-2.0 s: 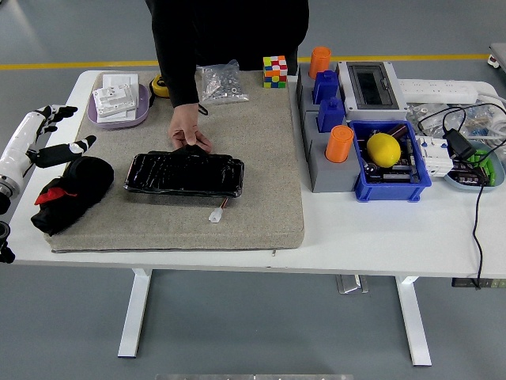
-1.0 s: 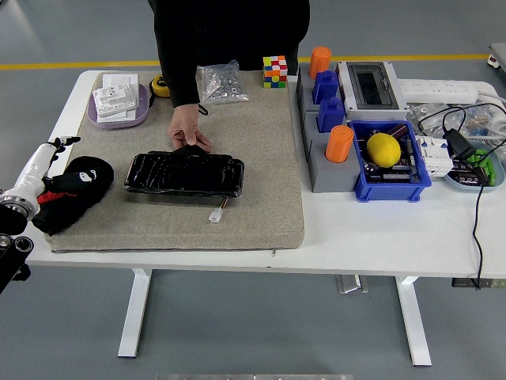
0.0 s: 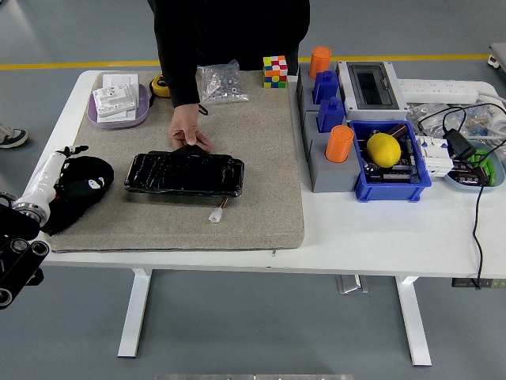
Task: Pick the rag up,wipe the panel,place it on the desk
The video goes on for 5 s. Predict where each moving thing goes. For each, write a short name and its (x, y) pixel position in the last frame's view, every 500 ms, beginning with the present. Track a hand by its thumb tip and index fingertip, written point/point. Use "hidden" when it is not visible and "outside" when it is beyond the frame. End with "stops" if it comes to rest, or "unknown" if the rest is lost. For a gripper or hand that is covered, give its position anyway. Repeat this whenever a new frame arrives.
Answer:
black rag with red patch: (74, 194) (74, 194) (74, 196) (72, 195) (70, 183) (91, 164) (109, 161) (134, 162) (166, 166) (193, 171) (213, 174)
white and black robot hand: (108, 180)/(88, 148) (100, 185)/(87, 156) (96, 188)/(81, 160) (93, 188)/(79, 161) (91, 175)/(77, 147) (112, 158)/(99, 128) (130, 158)/(118, 127) (156, 162)/(148, 130) (188, 166)/(185, 134) (213, 173)/(215, 141) (233, 179)/(237, 147)
human hand on the right: outside outside (314, 10)/(318, 15) (314, 21)/(319, 25) (311, 20)/(312, 22) outside outside outside outside outside outside

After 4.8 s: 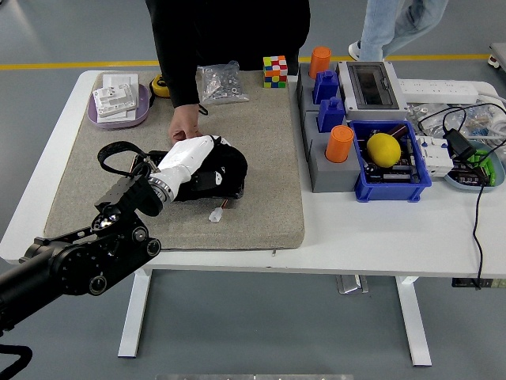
black rag with red patch: (206, 173) (223, 176) (207, 172) (184, 167) (159, 162) (131, 158) (119, 159) (119, 160) (148, 162) (179, 168) (200, 176)
white and black robot hand: (226, 177)/(230, 145) (243, 182)/(248, 150) (227, 176)/(229, 144) (205, 168)/(203, 136) (180, 162)/(176, 130) (152, 156)/(146, 125) (140, 156)/(133, 125) (141, 158)/(133, 127) (170, 162)/(166, 130) (200, 169)/(199, 137) (221, 179)/(222, 147)

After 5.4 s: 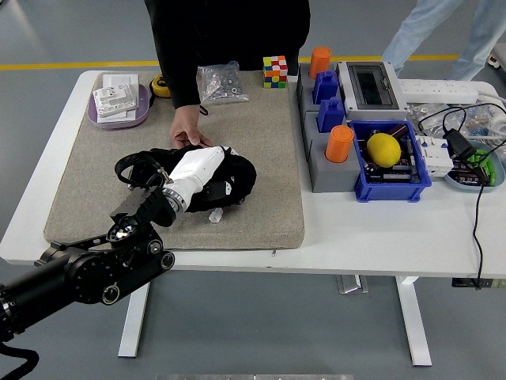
black rag with red patch: (215, 182) (213, 182) (184, 173) (154, 167) (131, 164) (126, 162) (157, 165) (186, 170) (205, 177) (212, 180) (195, 174)
white and black robot hand: (236, 188)/(239, 155) (234, 187)/(236, 154) (207, 173)/(204, 142) (177, 165)/(171, 135) (153, 161)/(145, 131) (149, 159)/(140, 129) (179, 164)/(173, 132) (207, 172)/(206, 139) (226, 181)/(227, 148) (232, 183)/(234, 150) (217, 176)/(216, 142)

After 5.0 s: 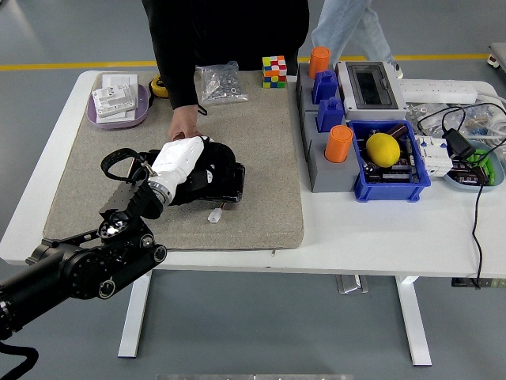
black rag with red patch: (195, 174) (172, 169) (146, 166) (122, 166) (100, 168) (84, 172) (78, 180) (73, 189) (73, 191) (76, 188) (81, 184)
white and black robot hand: (217, 176)/(216, 142) (194, 168)/(191, 136) (167, 165)/(161, 133) (144, 164)/(136, 133) (122, 164)/(112, 133) (105, 168)/(94, 137) (98, 176)/(87, 146) (94, 185)/(83, 155) (93, 187)/(83, 157) (98, 183)/(87, 156) (104, 178)/(89, 152)

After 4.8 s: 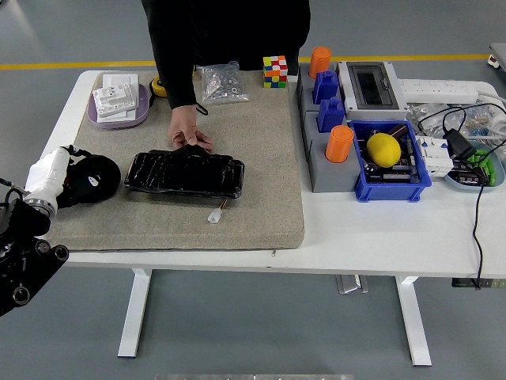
white and black robot hand: (103, 179)/(91, 154) (105, 178)/(86, 151) (104, 179)/(82, 152) (102, 183)/(81, 151) (101, 180)/(81, 146) (108, 168)/(89, 131) (114, 132)/(89, 97) (114, 94)/(87, 56) (108, 78)/(95, 60) (89, 66)/(80, 55) (84, 60)/(74, 49)
human hand on the left: (193, 144)/(211, 150) (193, 144)/(211, 150) (193, 144)/(211, 150) (193, 144)/(211, 150) (193, 144)/(211, 150) (193, 144)/(211, 150) (193, 144)/(211, 150) (192, 144)/(211, 150) (192, 137)/(206, 144) (146, 140)/(141, 139) (114, 163)/(84, 162)

